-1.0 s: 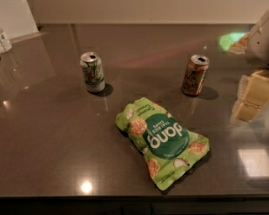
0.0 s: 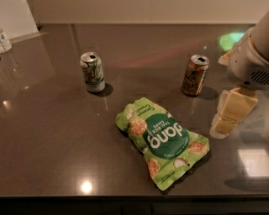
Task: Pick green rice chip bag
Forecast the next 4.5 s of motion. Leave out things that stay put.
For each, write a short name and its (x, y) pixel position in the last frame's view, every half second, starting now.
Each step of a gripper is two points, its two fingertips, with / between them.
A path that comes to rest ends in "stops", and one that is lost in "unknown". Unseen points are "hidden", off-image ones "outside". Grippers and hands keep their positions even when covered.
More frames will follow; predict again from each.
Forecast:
green rice chip bag: (162, 141) (162, 141) (162, 141) (160, 140) (158, 139) (157, 137) (156, 134) (154, 130) (153, 122) (153, 114)
robot gripper: (216, 136)/(220, 61) (190, 143)/(202, 75) (171, 147)/(186, 92) (164, 150)/(177, 100) (157, 153)/(171, 105) (157, 147)/(168, 110) (158, 140)/(166, 115) (156, 130)/(161, 116) (151, 120)/(156, 107) (146, 110)/(152, 97)

